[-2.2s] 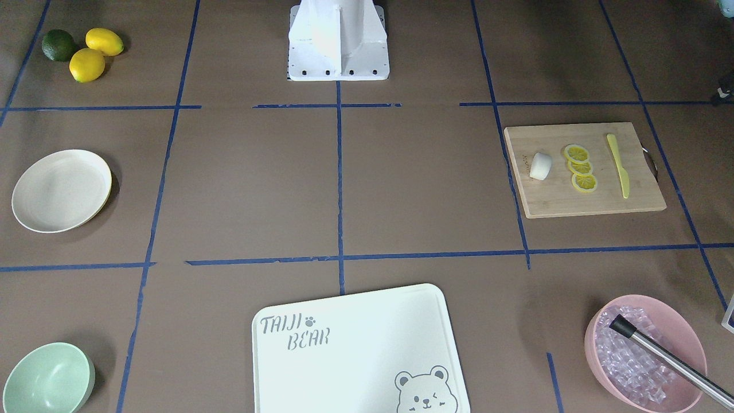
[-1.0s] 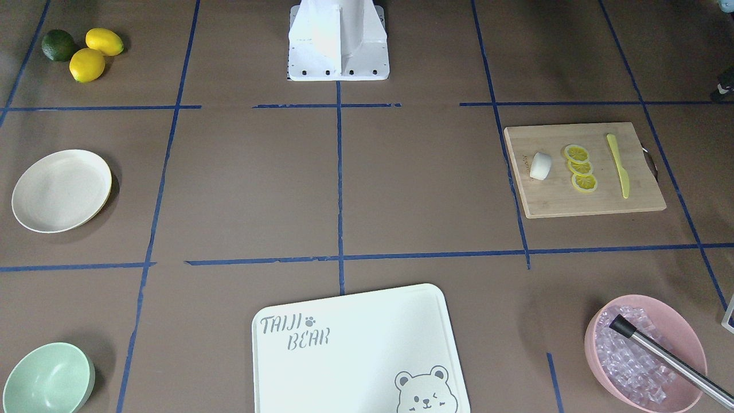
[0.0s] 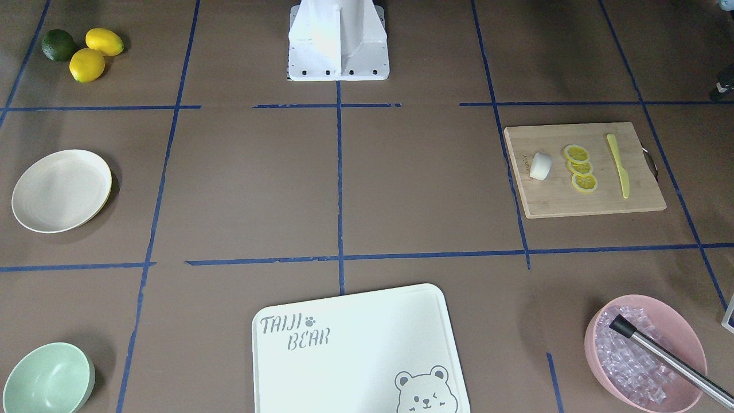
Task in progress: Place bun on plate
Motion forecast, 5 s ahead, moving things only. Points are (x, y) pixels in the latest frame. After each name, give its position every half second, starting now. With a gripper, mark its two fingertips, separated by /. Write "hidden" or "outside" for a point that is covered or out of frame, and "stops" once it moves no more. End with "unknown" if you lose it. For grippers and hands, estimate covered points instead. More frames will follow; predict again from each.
round white plate: (62, 190) (62, 190) (62, 190) (62, 190) (74, 190) (87, 190) (129, 197) (254, 196) (327, 195) (338, 196) (338, 196)
robot's right gripper: outside outside (14, 198)/outside (28, 196)/outside (26, 194)/(14, 195) (42, 187)/(41, 187) (115, 192)/(114, 192) (238, 190)/(236, 190) (290, 192)/(288, 192) (295, 191)/(293, 191) (299, 191)/(288, 191)

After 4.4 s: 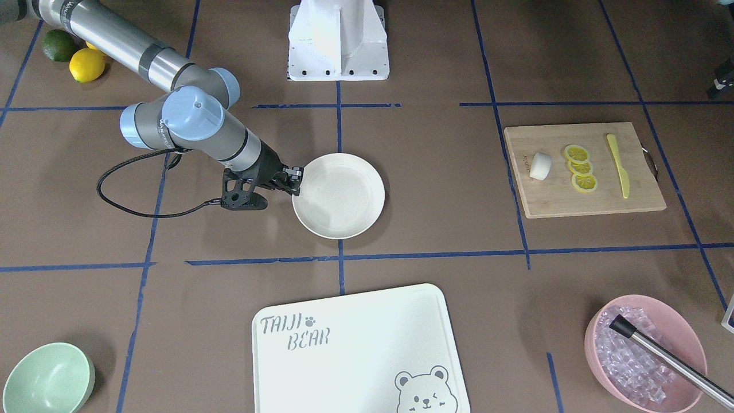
robot's left gripper: outside/(712, 97) outside/(712, 97) outside/(711, 97) (722, 113)/(679, 103) (623, 141)/(584, 122) (591, 167)/(553, 150) (569, 173)/(532, 159) (561, 173)/(525, 159) (558, 173)/(526, 160) (547, 171)/(531, 165) (531, 166)/(522, 163)
robot's right gripper: (295, 191)/(293, 191) (298, 191)/(290, 191) (289, 189)/(256, 190) (163, 205)/(130, 204) (91, 207)/(56, 209) (71, 214)/(29, 217) (20, 203)/outside (10, 198)/outside stops

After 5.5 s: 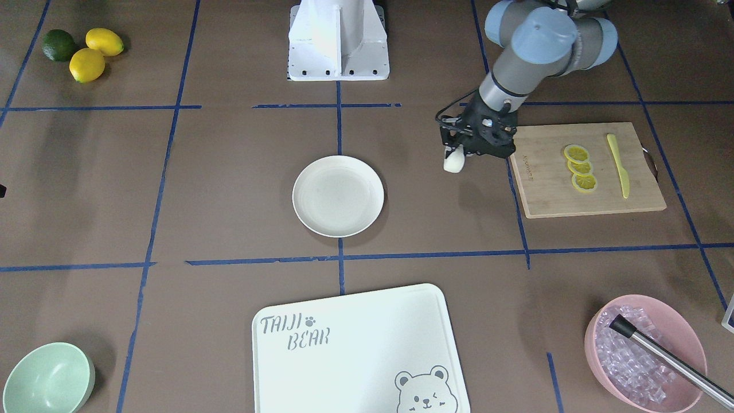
small white bun: (454, 159) (405, 172) (356, 184) (331, 190) stops
robot's left gripper: (437, 158)/(428, 155) (355, 166)/(345, 165) (336, 189)/(325, 189) (337, 190)/(324, 190) (341, 189)/(321, 190) (349, 186)/(312, 186) (407, 181)/(365, 180) (538, 173)/(493, 166) (732, 170)/(686, 158) outside outside
robot's right gripper: (0, 193)/outside outside outside outside outside (0, 189)/outside outside outside outside outside outside

